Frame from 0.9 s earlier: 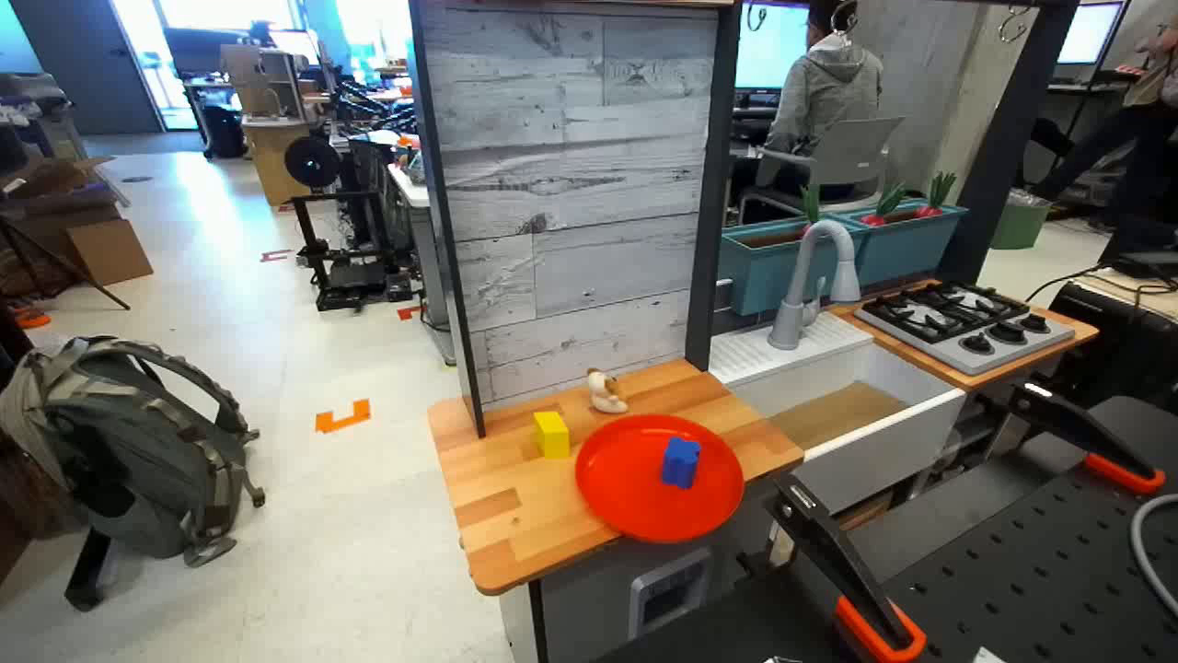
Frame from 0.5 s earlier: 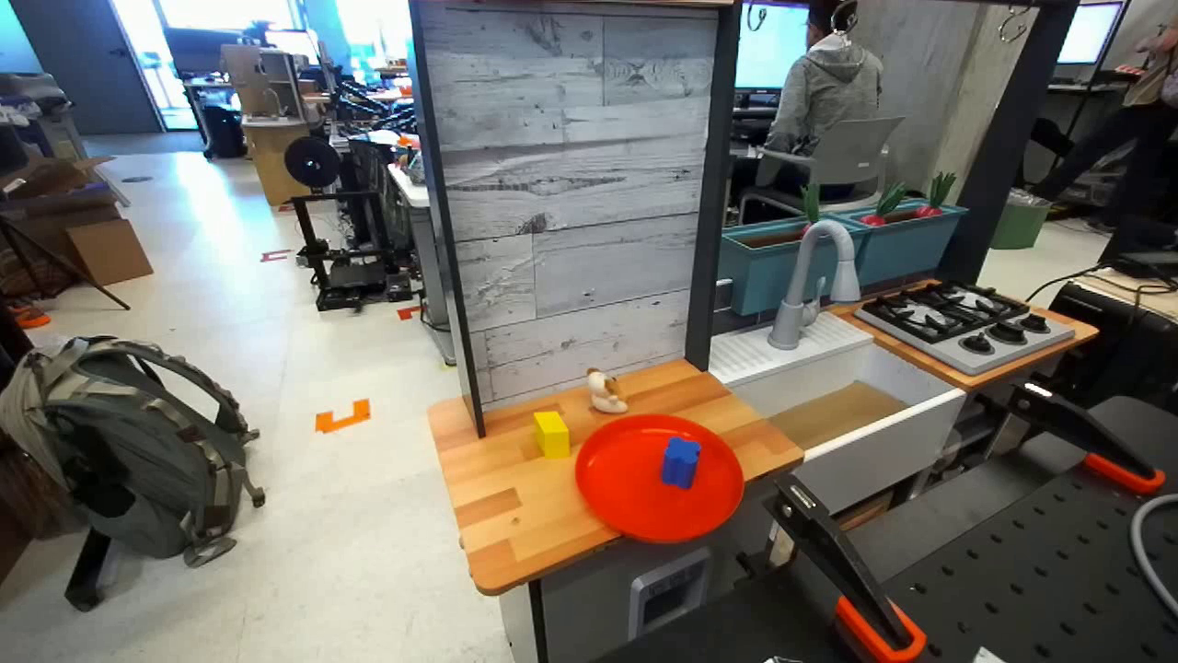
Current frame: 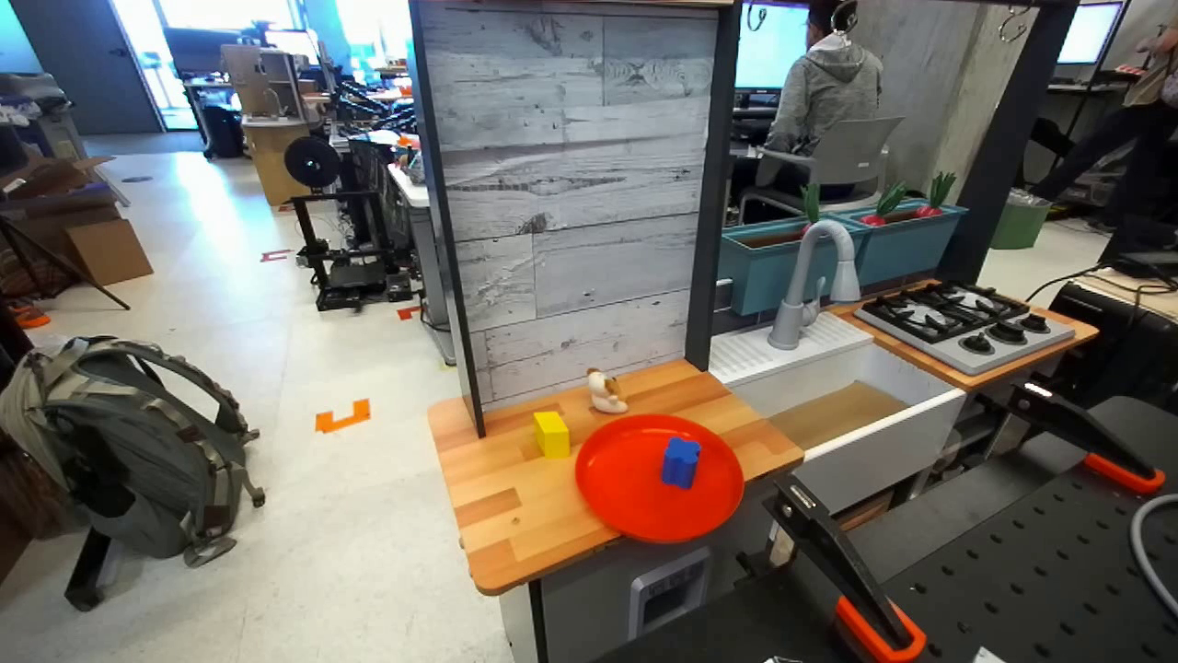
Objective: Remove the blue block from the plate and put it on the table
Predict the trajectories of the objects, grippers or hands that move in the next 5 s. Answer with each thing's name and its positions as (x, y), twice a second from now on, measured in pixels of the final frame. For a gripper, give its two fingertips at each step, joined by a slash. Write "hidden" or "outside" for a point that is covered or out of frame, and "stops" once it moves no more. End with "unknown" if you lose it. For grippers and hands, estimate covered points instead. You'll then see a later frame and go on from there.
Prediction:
blue block: (681, 462) (681, 462) (681, 462) (681, 462) (681, 462) (681, 462) (681, 462) (681, 462) (682, 448) (706, 405) (737, 353)
gripper: outside outside (972, 157)/(895, 201) (804, 318)/(732, 345) (789, 347)/(719, 372) (782, 384)/(714, 415) (735, 430)/(669, 457) (699, 457)/(653, 478) (688, 454)/(656, 468) (725, 387)/(693, 396) (756, 347)/(724, 351)

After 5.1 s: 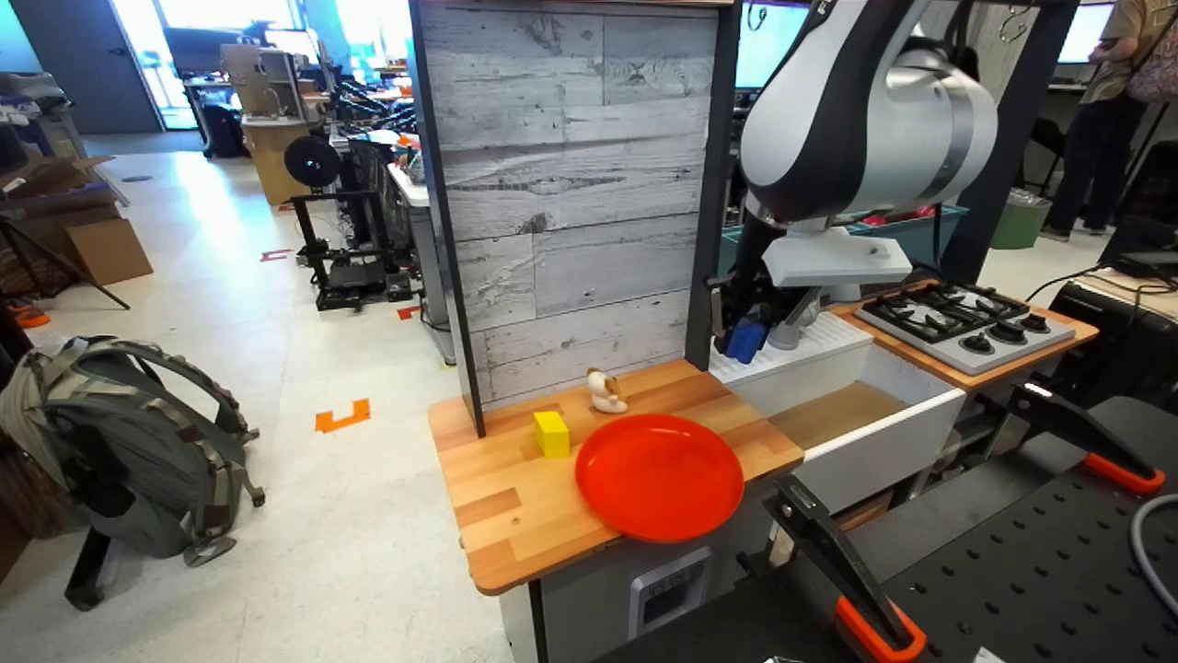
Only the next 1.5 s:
blue block: (745, 339) (727, 356) (705, 384) (694, 387)
gripper: (753, 347)/(721, 350) (736, 363)/(705, 368) (716, 394)/(686, 399) (715, 392)/(671, 399)

